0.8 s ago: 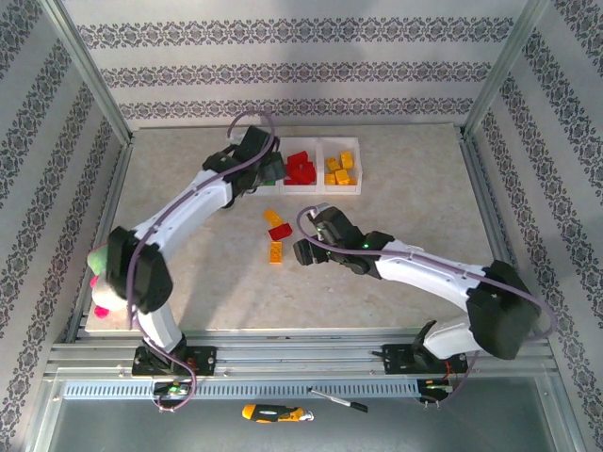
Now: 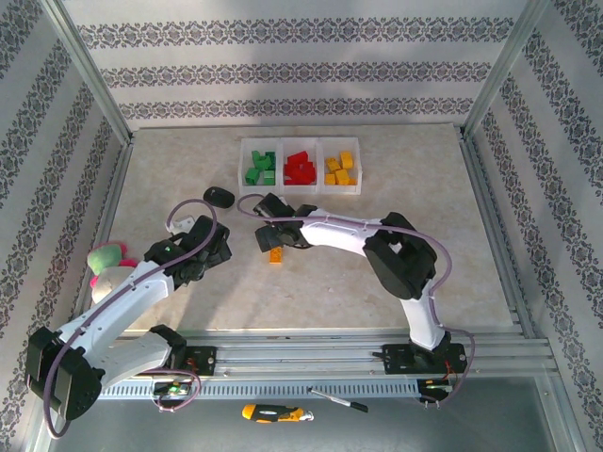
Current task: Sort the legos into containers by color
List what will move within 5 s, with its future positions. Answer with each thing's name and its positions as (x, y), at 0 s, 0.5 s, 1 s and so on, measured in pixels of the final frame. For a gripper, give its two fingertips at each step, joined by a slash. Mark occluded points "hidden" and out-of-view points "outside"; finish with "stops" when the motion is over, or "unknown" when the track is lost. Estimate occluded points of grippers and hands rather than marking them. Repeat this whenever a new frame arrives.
robot's left gripper: (183, 261)/(217, 247) (183, 263)/(216, 248) (184, 264)/(218, 250) (192, 264)/(225, 249) (206, 269)/(238, 256) (215, 270)/(247, 258) (209, 262)/(242, 249) (189, 260)/(220, 243) (189, 265)/(220, 248) (193, 266)/(225, 249) (231, 253)/(262, 244)
robot's right gripper: (267, 239)/(294, 230) (267, 237)/(291, 229) (269, 236)/(287, 230) (270, 219)/(288, 213) (289, 175)/(307, 172) (288, 158)/(312, 153) (290, 204)/(317, 197) (271, 256)/(296, 246) (267, 261)/(284, 254) (280, 256)/(288, 253) (326, 204)/(334, 204)

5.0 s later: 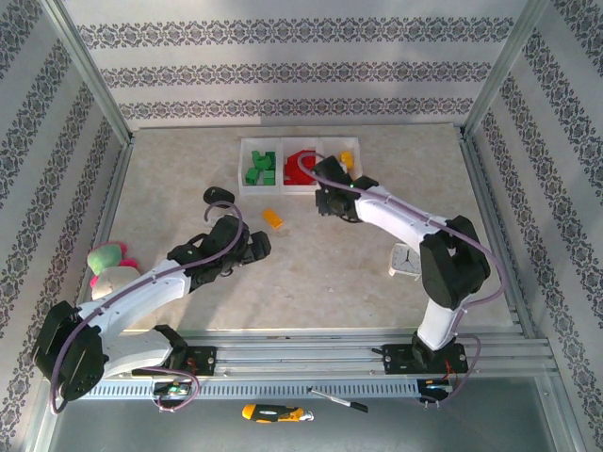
orange lego brick: (272, 218) (272, 218) (272, 218) (272, 218) (272, 218) hidden hidden (334, 157) hidden (333, 156) (333, 156)
robot's left gripper: (232, 253)/(263, 243) (251, 241)/(281, 239) (244, 241)/(274, 240) (233, 248)/(263, 247) (232, 248)/(263, 247) (233, 248)/(263, 248) (245, 249)/(274, 252) (245, 245)/(275, 248) (208, 211)/(243, 214) (177, 222)/(212, 224) (179, 213)/(212, 214)
robot's right gripper: (327, 203)/(335, 203) (334, 159)/(346, 159) (312, 174)/(335, 170) (265, 216)/(285, 206) (268, 222)/(282, 215) (275, 221)/(282, 217) (315, 183)/(323, 182) (334, 150)/(344, 150) (339, 157)/(368, 156) (386, 201)/(421, 202) (396, 207)/(429, 210)

